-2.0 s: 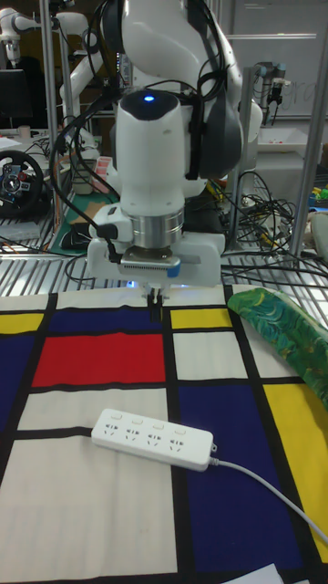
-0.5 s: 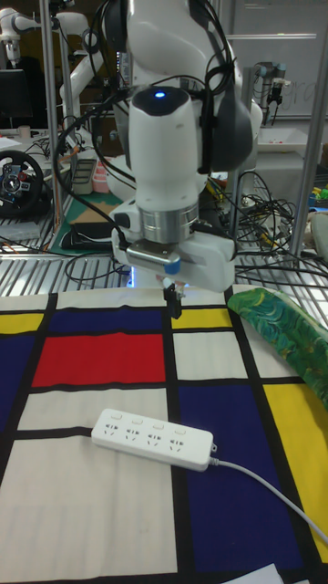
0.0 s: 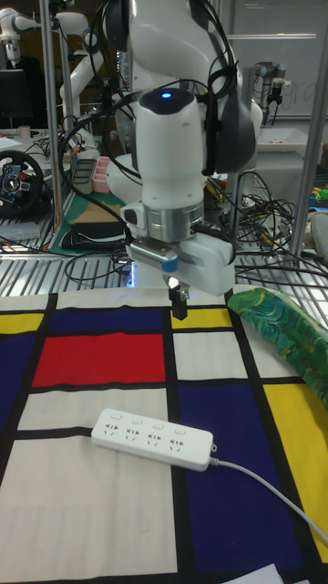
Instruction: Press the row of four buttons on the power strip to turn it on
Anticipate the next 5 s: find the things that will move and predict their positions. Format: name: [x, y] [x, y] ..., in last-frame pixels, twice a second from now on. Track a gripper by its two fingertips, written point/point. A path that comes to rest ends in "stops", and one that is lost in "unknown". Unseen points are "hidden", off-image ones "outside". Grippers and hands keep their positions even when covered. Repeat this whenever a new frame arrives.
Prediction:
robot gripper: [178, 318]/[182, 320] [179, 322]/[182, 323] [179, 324]/[182, 326] [178, 326]/[182, 328] [178, 329]/[181, 331] [179, 329]/[182, 331] [180, 329]/[183, 331] [182, 330]/[185, 332] [183, 331]/[186, 333] [187, 336]/[190, 338] [193, 348]/[196, 350]

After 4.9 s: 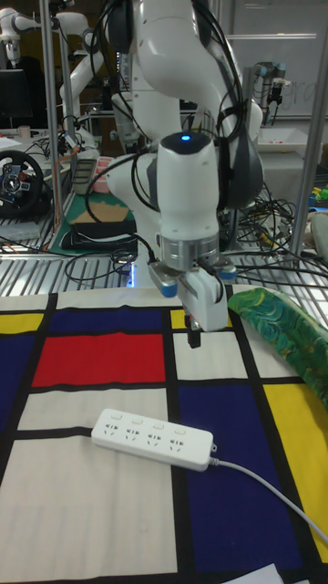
robot gripper: [193, 345]/[196, 348] [192, 356]/[194, 359] [192, 368]/[193, 370] [190, 377]/[191, 379] [186, 388]/[187, 391] [184, 397]/[184, 400] [183, 401]/[183, 405] [182, 404]/[182, 407] [182, 405]/[181, 408] [184, 400]/[180, 416] [185, 393]/[179, 425]

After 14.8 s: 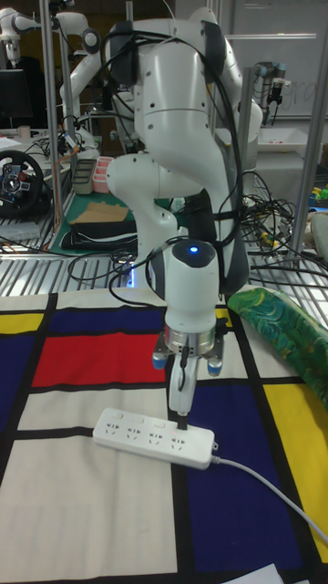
robot gripper: [188, 395]/[182, 430] [188, 392]/[183, 427] [187, 390]/[182, 424] [183, 388]/[178, 423] [178, 387]/[172, 422] [173, 387]/[167, 421] [171, 387]/[164, 421] [169, 387]/[160, 422] stops

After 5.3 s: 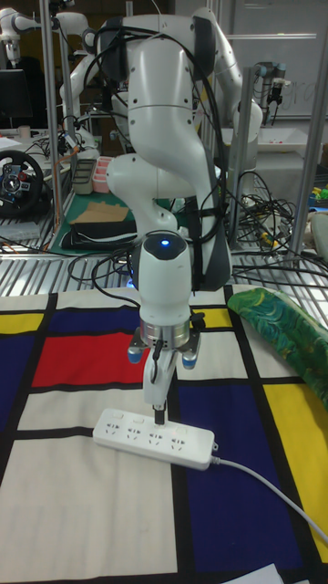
robot gripper: [169, 390]/[159, 424] [169, 391]/[159, 425] [169, 392]/[159, 427] [169, 393]/[159, 428] [169, 394]/[159, 428] [169, 393]/[160, 428] [169, 392]/[161, 427] [170, 387]/[162, 422] [171, 383]/[164, 417] [170, 382]/[162, 416] [169, 383]/[160, 417]

